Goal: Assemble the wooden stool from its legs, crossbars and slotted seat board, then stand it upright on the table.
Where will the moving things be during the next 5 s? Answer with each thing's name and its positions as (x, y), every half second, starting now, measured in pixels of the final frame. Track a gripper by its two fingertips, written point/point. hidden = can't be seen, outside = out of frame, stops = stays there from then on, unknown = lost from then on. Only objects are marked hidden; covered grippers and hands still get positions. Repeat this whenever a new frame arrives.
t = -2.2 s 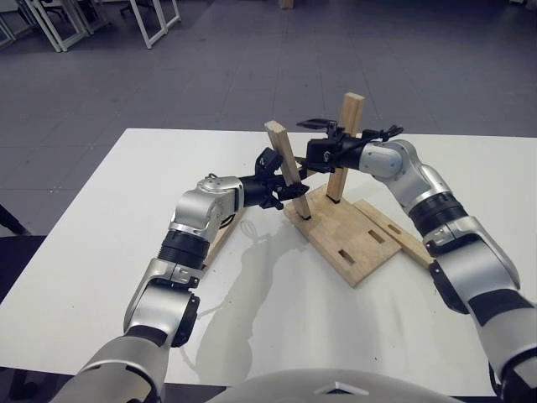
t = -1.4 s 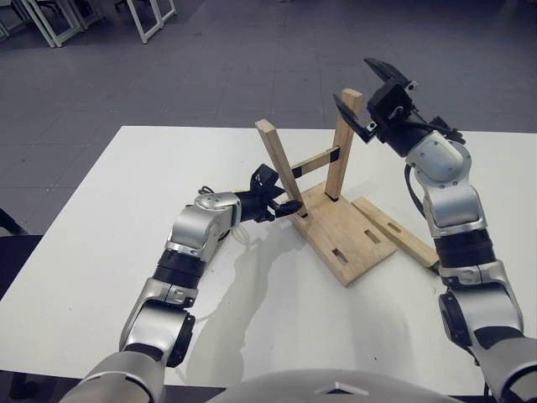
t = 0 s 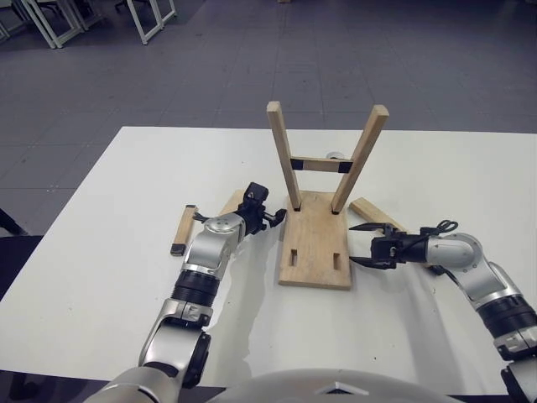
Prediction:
slotted wooden seat board: (315, 239) (311, 239) (305, 238) stops
short wooden crossbar: (184, 230) hidden hidden hidden hidden hidden hidden (185, 232) (220, 169) (254, 122) (284, 142)
left gripper: (262, 204)/(286, 211) (204, 0)/(247, 0) (254, 35)/(299, 38) (263, 55)/(305, 57) (227, 42)/(274, 41) (207, 114)/(244, 114) (187, 186)/(214, 186) (174, 245)/(191, 244) (203, 187)/(220, 193) (232, 143)/(248, 154) (263, 157)/(278, 169)
right gripper: (348, 258)/(348, 228) (349, 234)/(357, 208) (339, 234)/(346, 207) (339, 237)/(346, 210) (340, 236)/(347, 210) (346, 225)/(359, 202) (351, 215)/(370, 195) (359, 203)/(383, 187) (341, 192)/(359, 184) (325, 175)/(336, 172) (315, 132)/(317, 123)

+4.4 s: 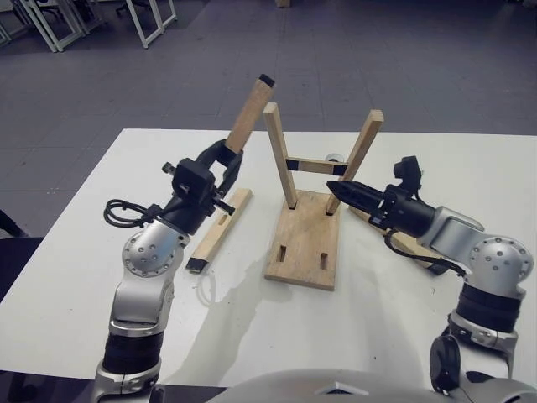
short wooden crossbar: (248, 118) (278, 138) (301, 149) (314, 145) (336, 154) (371, 181) (406, 208) stops
left gripper: (226, 140)/(243, 151) (257, 154)/(272, 166) (273, 167)/(288, 182) (266, 179)/(284, 199) (261, 187)/(281, 209) (258, 189)/(278, 210) (255, 191)/(274, 210) (255, 191)/(274, 210) (251, 189)/(271, 207) stops
right gripper: (327, 184)/(340, 182) (317, 141)/(321, 133) (316, 114)/(318, 102) (329, 110)/(338, 100) (348, 121)/(361, 113) (375, 156)/(386, 148) (403, 191)/(412, 183) (399, 191)/(407, 183) (401, 166)/(415, 158) (408, 113)/(436, 109) (406, 126)/(430, 123)

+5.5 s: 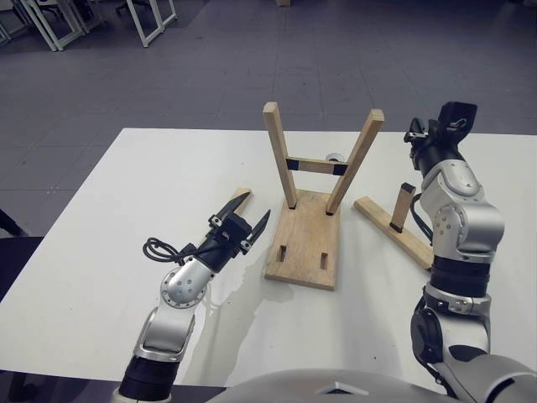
short wooden crossbar: (403, 207) (403, 207) (403, 209) (404, 209) (404, 209) (403, 208) (449, 104) (427, 20) (359, 34) (334, 59) (328, 69)
slotted wooden stool leg: (401, 237) (401, 237) (401, 237) (401, 237) (401, 237) (399, 237) (413, 137) (373, 69) (289, 86) (259, 112) (260, 124)
left gripper: (251, 191)/(270, 210) (251, 191)/(270, 210) (250, 192)/(269, 210) (249, 193)/(268, 210) (247, 194)/(267, 211) (247, 194)/(267, 211) (238, 178)/(260, 192) (264, 134)/(283, 135) (305, 127)/(321, 124) (312, 143)/(329, 140) (309, 145)/(325, 145)
right gripper: (415, 118)/(440, 116) (445, 52)/(468, 53) (418, 108)/(442, 107) (416, 180)/(436, 172) (420, 257)/(435, 241) (409, 261)/(424, 244) (414, 174)/(435, 167) (385, 123)/(405, 114) (343, 158)/(354, 141) (328, 184)/(335, 163) (323, 189)/(330, 169)

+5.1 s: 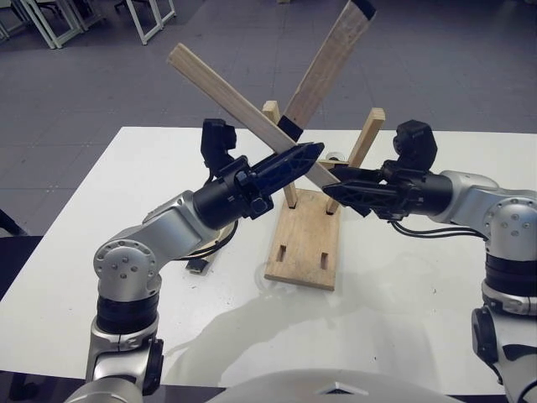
slotted wooden seat board: (304, 239) (304, 239) (304, 239) (314, 236) (325, 232) (325, 231) (322, 230) (316, 228) (310, 227) (309, 224) (312, 221)
wooden stool leg: (281, 155) (281, 155) (281, 155) (279, 158) (278, 161) (278, 159) (276, 158) (269, 156) (263, 154) (268, 150) (280, 145)
wooden stool leg: (354, 161) (354, 161) (354, 161) (350, 155) (346, 148) (347, 148) (345, 147) (338, 145) (332, 143) (337, 143) (350, 144)
short wooden crossbar: (316, 166) (316, 166) (316, 166) (315, 164) (313, 162) (314, 161) (312, 160) (305, 158) (298, 157) (302, 155) (314, 152)
short wooden crossbar: (327, 71) (282, 97) (268, 135) (305, 170) (331, 187) (339, 198) (342, 207) (336, 212) (330, 217) (325, 217) (321, 214)
slotted wooden stool leg: (261, 126) (221, 134) (213, 158) (252, 188) (281, 201) (292, 207) (296, 213) (289, 218) (283, 223) (278, 219) (274, 208)
left gripper: (309, 145)/(324, 145) (262, 152)/(280, 158) (243, 173)/(263, 183) (272, 198)/(292, 211) (294, 208)/(313, 224) (301, 213)/(319, 231) (302, 219)/(319, 238) (294, 223)/(310, 245) (287, 228)/(301, 252) (277, 225)/(292, 248) (267, 218)/(283, 237)
right gripper: (322, 190)/(330, 170) (327, 232)/(328, 206) (326, 262)/(319, 233) (338, 257)/(325, 236) (353, 248)/(338, 232) (353, 248)/(339, 231) (353, 250)/(341, 231) (352, 253)/(345, 230) (352, 256)/(348, 229) (349, 257)/(348, 230) (346, 258)/(345, 231)

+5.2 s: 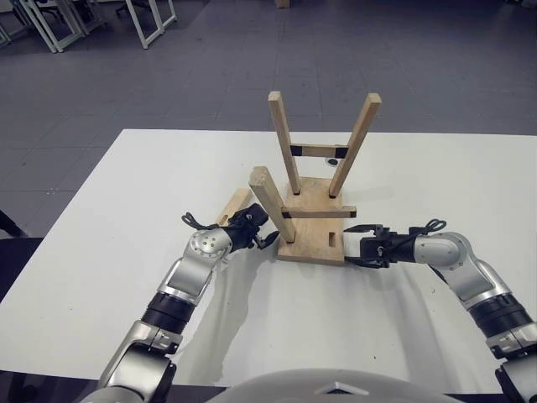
slotted wooden seat board: (313, 220) (313, 219) (312, 219) (312, 218) (306, 211) stops
wooden stool leg: (285, 143) (287, 141) (289, 139) (288, 139) (272, 136) (265, 135) stops
wooden stool leg: (355, 144) (356, 144) (358, 143) (357, 143) (339, 135) (331, 132) stops
short wooden crossbar: (319, 151) (320, 150) (322, 149) (321, 149) (305, 143) (298, 140) stops
short wooden crossbar: (319, 212) (317, 211) (316, 210) (314, 209) (313, 200) stops
slotted wooden stool leg: (272, 204) (271, 202) (270, 199) (269, 198) (268, 195) stops
slotted wooden stool leg: (219, 231) (219, 231) (219, 231) (219, 231) (219, 231) (217, 223) (215, 211) (212, 198) (273, 128) (357, 45) (374, 59)
left gripper: (263, 215)/(279, 233) (221, 125)/(259, 136) (180, 36)/(239, 39) (264, 114)/(302, 116) (203, 43)/(260, 62) (181, 55)/(237, 75) (185, 121)/(227, 134) (190, 187)/(216, 192) (252, 155)/(272, 154) (332, 79)/(350, 76) (329, 93)/(348, 94)
right gripper: (344, 258)/(343, 231) (343, 253)/(343, 226) (341, 248)/(342, 222) (341, 246)/(343, 220) (346, 245)/(349, 220) (351, 218)/(359, 197) (355, 174)/(374, 158) (360, 129)/(388, 120) (355, 101)/(394, 85) (345, 88)/(393, 61) (343, 90)/(381, 71)

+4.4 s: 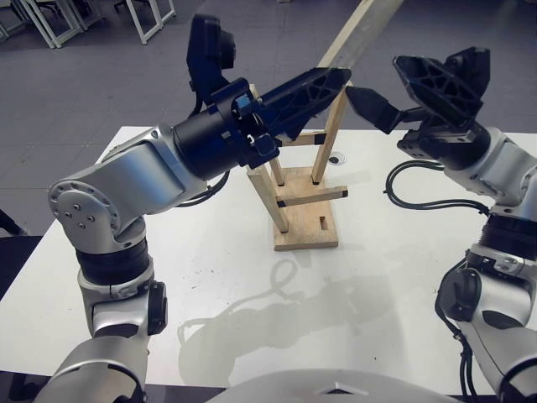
slotted wooden seat board: (304, 208) (304, 208) (304, 208) (304, 208) (304, 208) (300, 207) (299, 207) (298, 207) (296, 208) (291, 210) (291, 210)
wooden stool leg: (265, 135) (265, 135) (265, 135) (265, 135) (265, 135) (263, 133) (264, 133) (265, 133) (267, 132) (283, 127) (282, 128)
wooden stool leg: (331, 132) (331, 132) (331, 132) (331, 132) (331, 132) (330, 131) (330, 132) (331, 132) (333, 134) (346, 143) (345, 143)
short wooden crossbar: (298, 140) (298, 140) (298, 140) (298, 140) (298, 140) (297, 139) (297, 140) (298, 140) (300, 140) (313, 143) (311, 142)
short wooden crossbar: (312, 196) (312, 196) (312, 196) (312, 196) (312, 196) (307, 196) (306, 196) (305, 196) (296, 196) (274, 193) (274, 192)
slotted wooden stool leg: (268, 194) (268, 194) (268, 194) (268, 194) (268, 194) (262, 192) (261, 192) (260, 191) (253, 188) (236, 174) (236, 175)
slotted wooden stool leg: (354, 42) (370, 56) (387, 70) (403, 84) (445, 72) (371, 170) (370, 177) (368, 183) (366, 194) (350, 193) (334, 187)
left gripper: (333, 76)/(351, 72) (330, 90)/(348, 90) (327, 104)/(346, 108) (324, 118)/(343, 126) (172, 116)/(202, 122) (230, 207)/(253, 210) (228, 207)/(251, 210) (226, 207)/(250, 211) (227, 206)/(251, 209) (219, 207)/(243, 210) (223, 205)/(247, 208)
right gripper: (346, 87)/(395, 59) (344, 90)/(384, 69) (342, 92)/(372, 79) (340, 95)/(361, 89) (394, 83)/(411, 82) (339, 191)/(342, 177) (337, 196)/(342, 182) (335, 201)/(341, 186) (331, 212)/(336, 197) (311, 214)/(317, 198) (301, 206)/(307, 191)

